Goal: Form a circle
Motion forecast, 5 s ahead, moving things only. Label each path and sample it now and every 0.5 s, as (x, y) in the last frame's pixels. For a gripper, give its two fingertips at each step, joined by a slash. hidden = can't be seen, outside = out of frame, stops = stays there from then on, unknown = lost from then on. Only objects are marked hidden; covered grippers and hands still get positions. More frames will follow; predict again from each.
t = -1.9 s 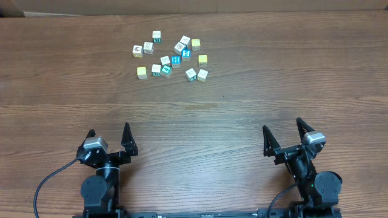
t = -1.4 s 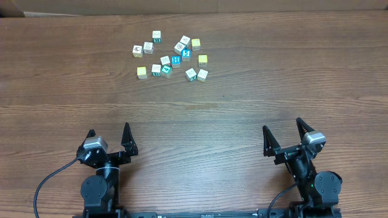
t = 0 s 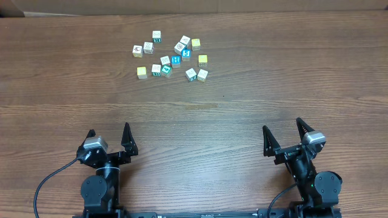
robot's right gripper: (262, 128)/(290, 119) (262, 128)/(290, 119) (262, 128)/(290, 119) (262, 128)/(290, 119) (262, 128)/(290, 119) (258, 133)/(285, 122) (273, 116)/(305, 105) (281, 52)/(315, 48) (271, 22)/(302, 23) (274, 12)/(296, 13) outside

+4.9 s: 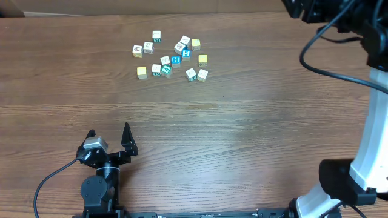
yellow-topped block: (196, 44) (196, 44) (196, 44) (196, 44) hidden hidden hidden hidden hidden (216, 58) (217, 58)
robot's right gripper: outside outside (193, 30)/(216, 27) (185, 40)/(207, 36) (188, 38)/(200, 36) (188, 44)/(200, 42) (190, 44)/(197, 42) (197, 42)/(201, 41) (210, 45)/(215, 44) (210, 52)/(219, 52) (212, 54)/(220, 54)

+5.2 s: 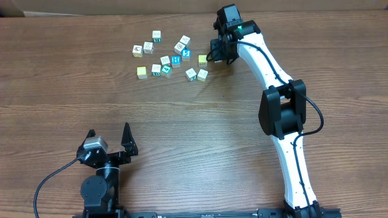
yellow-topped block: (218, 58) hidden (218, 55) (224, 66) (209, 85) (202, 85) (201, 81) (191, 80) hidden hidden hidden
cream picture block: (202, 75) (202, 75) (202, 75) (202, 75) hidden hidden hidden hidden hidden hidden (201, 63)
robot's right gripper: (211, 55)/(222, 55) (212, 56)/(220, 56) (214, 51)/(219, 50) (221, 60)/(226, 59) (204, 86)/(209, 86) (197, 85)/(201, 85) (194, 70)/(199, 69) (188, 81)/(193, 81) (184, 78)/(188, 77) (190, 60)/(195, 59) (209, 66)/(215, 65)

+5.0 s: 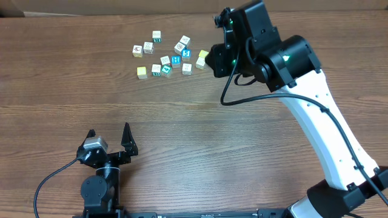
robot's right gripper: (209, 66)/(215, 65) (204, 85)/(209, 84) (182, 97)/(186, 95) (178, 102)/(183, 101) (181, 102)/(186, 100) (176, 104)/(192, 99) (173, 103)/(193, 97) (174, 96)/(194, 90) (191, 78)/(214, 75) (210, 73)/(232, 70) (201, 46)/(232, 40)

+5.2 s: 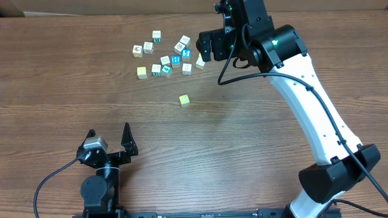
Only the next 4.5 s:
robot's right gripper: (197, 49)/(227, 43) (196, 51)/(226, 45) (196, 51)/(226, 46) (191, 49)/(221, 43) (185, 40)/(214, 32) (180, 13)/outside (174, 30)/(202, 20) (166, 29)/(189, 21) (170, 34)/(188, 28) (198, 43)/(216, 41)

